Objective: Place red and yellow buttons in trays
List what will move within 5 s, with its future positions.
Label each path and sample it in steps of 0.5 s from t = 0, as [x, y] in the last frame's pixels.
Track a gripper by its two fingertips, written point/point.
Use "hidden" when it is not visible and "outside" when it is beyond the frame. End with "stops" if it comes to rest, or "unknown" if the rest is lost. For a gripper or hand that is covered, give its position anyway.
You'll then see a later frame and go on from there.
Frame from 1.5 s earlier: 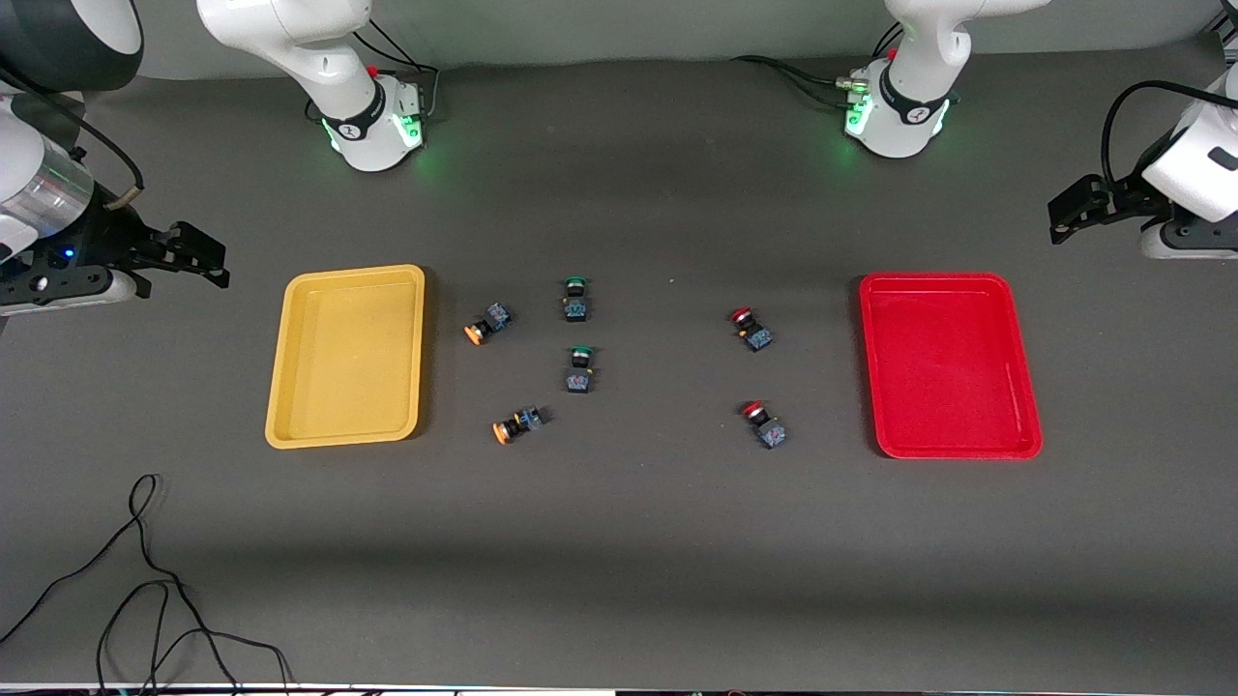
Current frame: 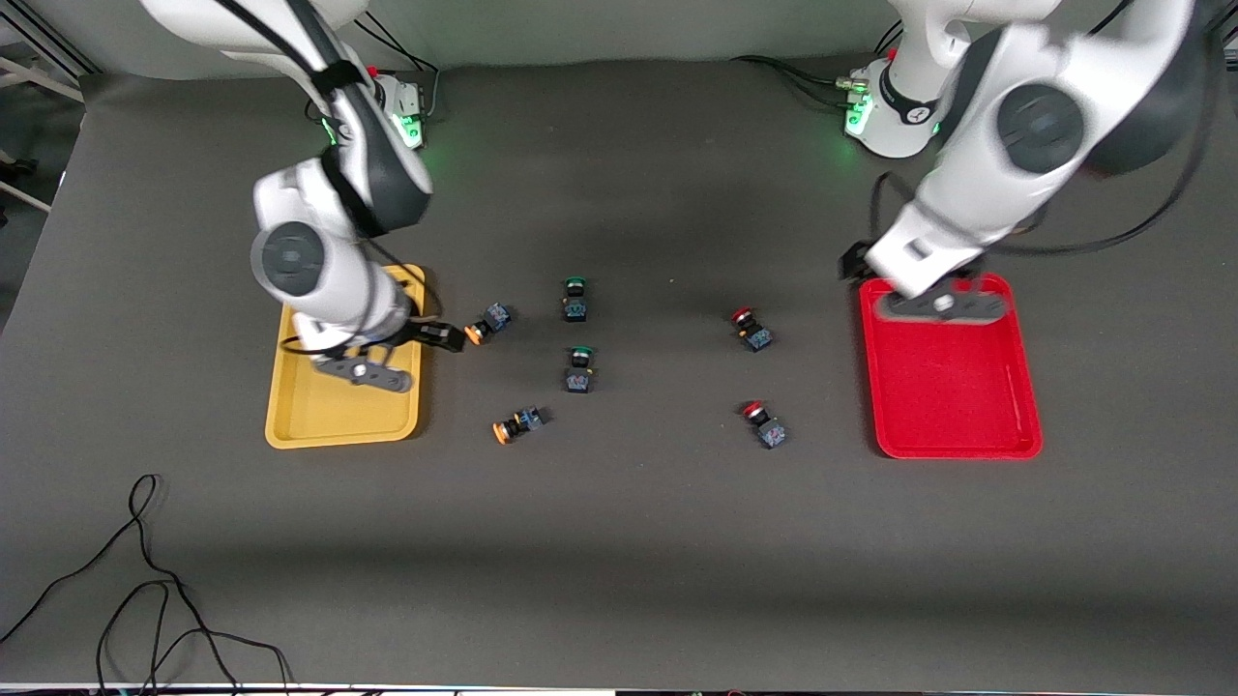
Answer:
yellow button: [487, 323] [487, 323] [487, 323] [490, 331] [464, 336] [369, 327] [342, 325] [348, 327] hidden hidden hidden
red button: [752, 329] hidden hidden hidden hidden hidden hidden [924, 314] [918, 325] [913, 334] hidden
robot's left gripper: [861, 283]/[929, 284] [749, 335]/[803, 331] [735, 331]/[784, 325] [728, 324]/[773, 317] [737, 328]/[761, 324] [766, 331]/[784, 327] [915, 318]/[937, 316] [924, 321]/[943, 320] [910, 323]/[929, 322] [906, 329]/[961, 328] [829, 380]/[887, 368]
robot's right gripper: [399, 333]/[452, 347] [445, 321]/[489, 344] [475, 305]/[514, 330] [482, 315]/[508, 332] [473, 321]/[490, 334] [360, 315]/[379, 327] [328, 308]/[346, 318] [320, 301]/[357, 322] [331, 324]/[376, 345] [392, 364]/[440, 384] [428, 382]/[476, 404]

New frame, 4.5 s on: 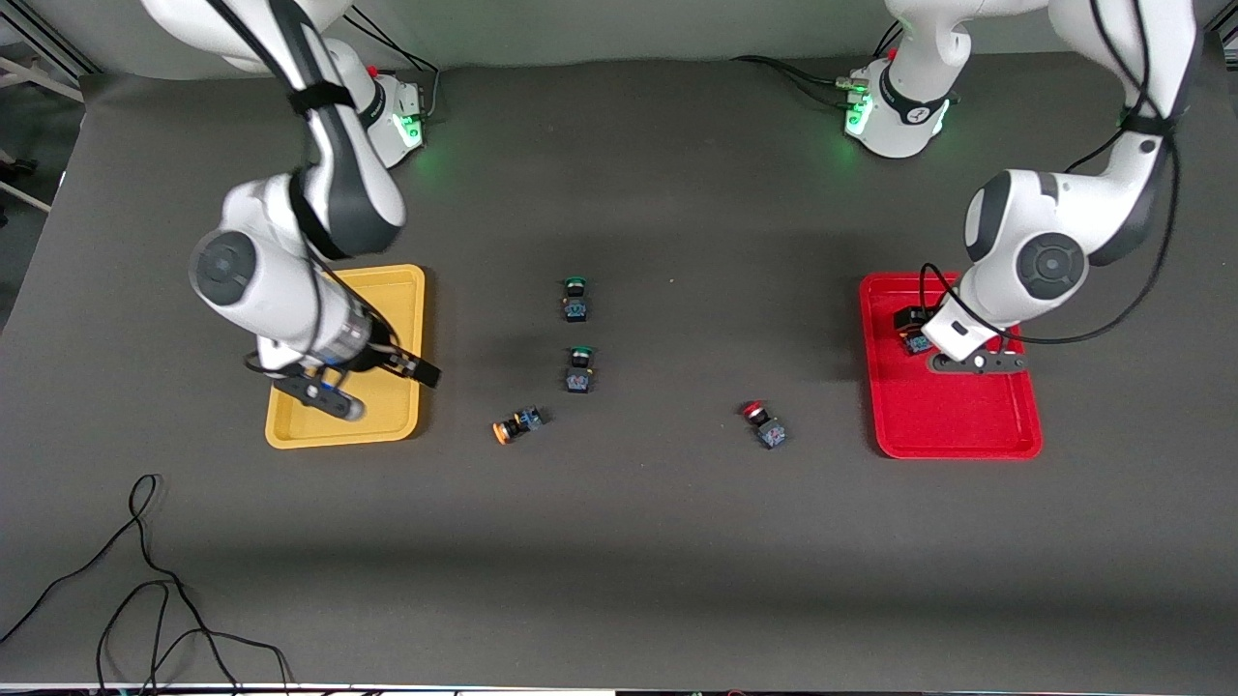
yellow button: [516, 423] [516, 423] [516, 423] [516, 423] [516, 423] [516, 423] [462, 425] [396, 391] [368, 375] stops
red button: [766, 423] [766, 423] [766, 423] [766, 423] [766, 423] [814, 414] [969, 390] [960, 375] [952, 369] stops
robot's left gripper: [906, 329]/[961, 327] [835, 377]/[893, 365] [762, 424]/[813, 408] [743, 430]/[790, 415] [751, 425]/[771, 419] [804, 417]/[827, 410] [958, 383]/[983, 380] [946, 366]/[968, 365] [949, 363]/[1004, 362] [1026, 350]/[1100, 347] [1037, 318]/[1117, 315]
robot's right gripper: [387, 361]/[435, 382] [428, 381]/[476, 403] [441, 392]/[488, 415] [476, 397]/[518, 422] [489, 407]/[528, 433] [511, 416]/[533, 431] [465, 419]/[478, 429] [361, 373]/[374, 379] [330, 371]/[364, 386] [215, 367]/[273, 369] [175, 317]/[243, 309]

